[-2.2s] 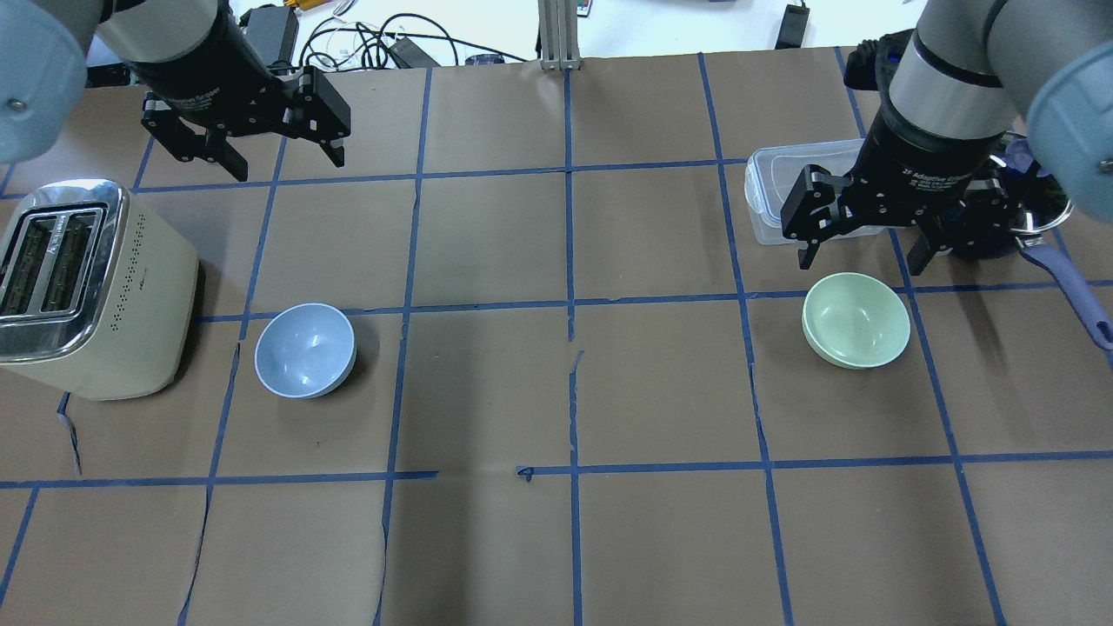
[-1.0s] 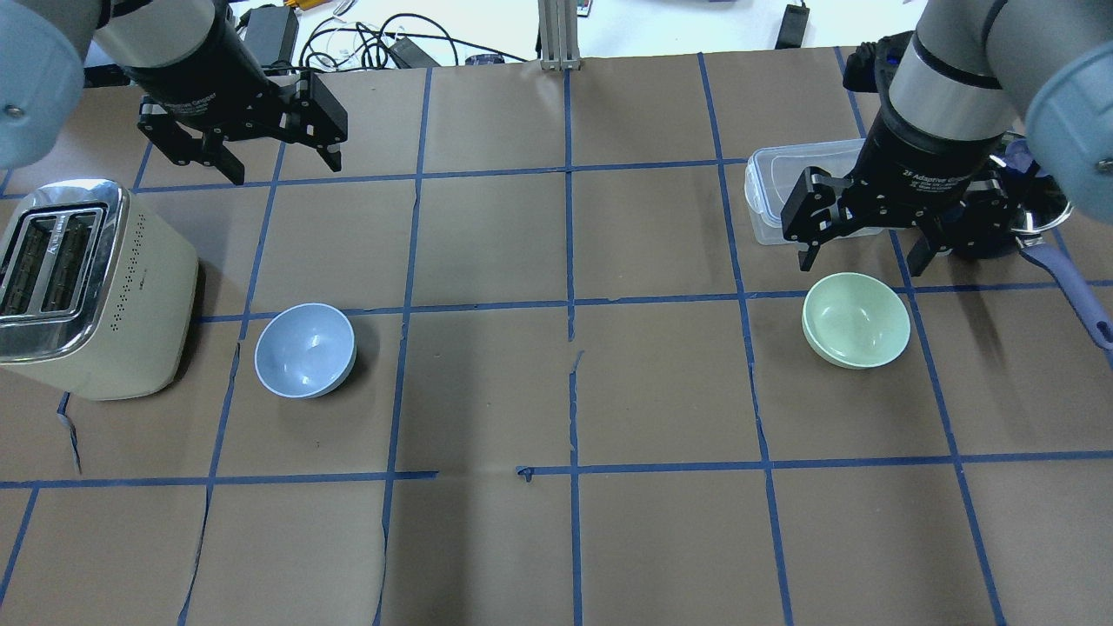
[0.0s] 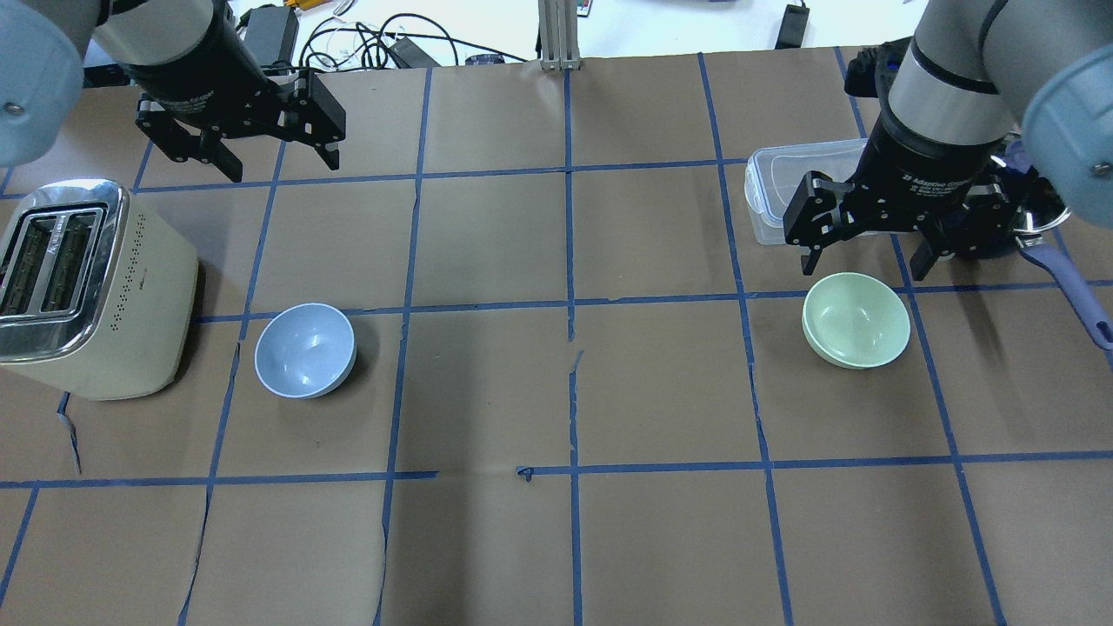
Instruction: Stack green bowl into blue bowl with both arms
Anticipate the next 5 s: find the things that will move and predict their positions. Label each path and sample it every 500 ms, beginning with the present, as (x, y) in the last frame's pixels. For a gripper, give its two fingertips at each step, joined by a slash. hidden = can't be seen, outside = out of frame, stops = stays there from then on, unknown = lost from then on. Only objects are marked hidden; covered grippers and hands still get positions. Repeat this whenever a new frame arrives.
blue bowl: (306, 349) (306, 349) (306, 349) (306, 349) (307, 349) (311, 346) (333, 341) (414, 323) (496, 306) (547, 289) (573, 275)
robot's left gripper: (240, 177)/(330, 165) (241, 178)/(331, 166) (234, 193)/(321, 186) (207, 279)/(280, 272) (232, 336)/(294, 333) (258, 355)/(293, 354) (286, 340)/(288, 340) (347, 317)/(349, 317) (460, 318)/(462, 317) (518, 294)/(521, 293) (533, 288)/(536, 288)
robot's right gripper: (810, 267)/(909, 273) (810, 269)/(909, 274) (809, 270)/(909, 275) (810, 272)/(909, 277) (807, 292)/(904, 297) (807, 292)/(903, 297) (801, 299)/(894, 304) (802, 273)/(891, 279) (808, 263)/(889, 272) (791, 285)/(863, 294) (777, 291)/(843, 300)

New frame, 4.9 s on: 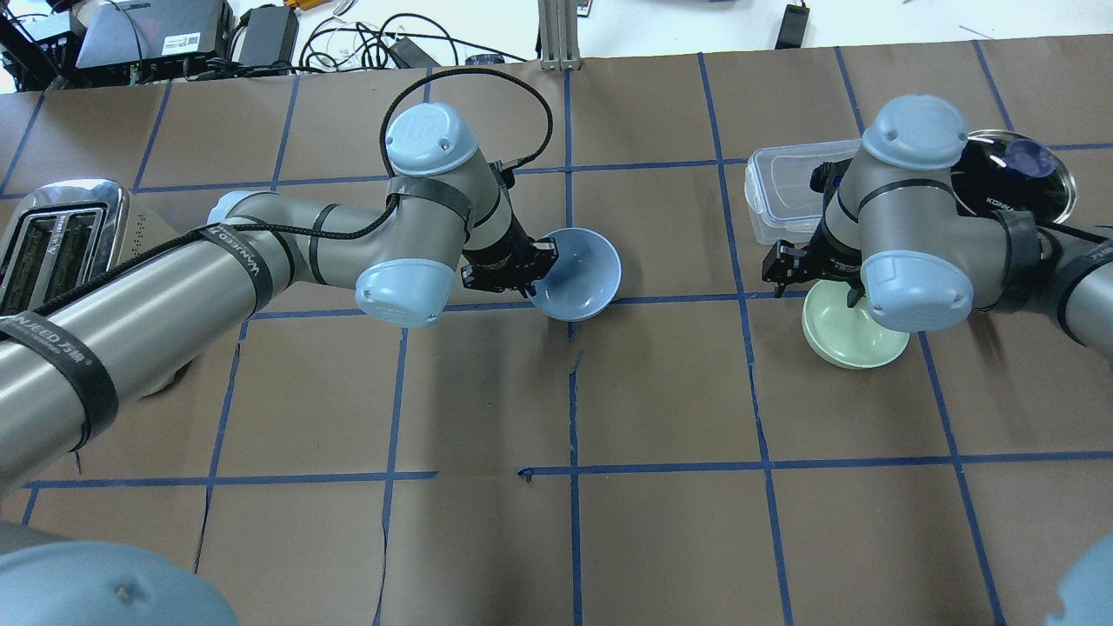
green bowl: (856, 320) (856, 320) (857, 301) (859, 267) (777, 253) (677, 243) (616, 243) (581, 258) (566, 273) stops
robot's left gripper: (534, 288)/(536, 287) (521, 284)/(539, 278) (428, 239)/(485, 230) (272, 199)/(357, 197) (241, 189)/(333, 183) (250, 188)/(340, 181) (248, 192)/(337, 186) stops
robot's right gripper: (781, 290)/(847, 300) (776, 291)/(835, 301) (804, 294)/(814, 296) (809, 257)/(813, 258) (712, 227)/(716, 228) (613, 224)/(617, 225) (556, 225)/(559, 226) (540, 242)/(542, 243) (530, 231)/(563, 242) (592, 164)/(660, 178) (685, 152)/(765, 160)

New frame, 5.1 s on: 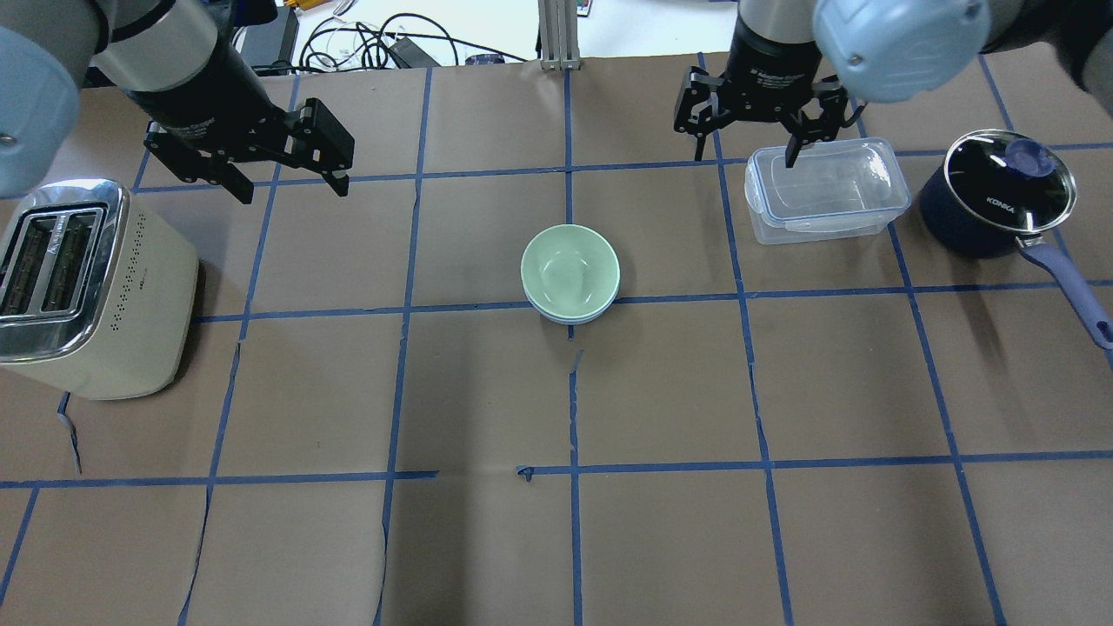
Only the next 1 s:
robot's right gripper: (698, 156)/(780, 162) (782, 205)/(874, 206) (792, 233)/(887, 234)

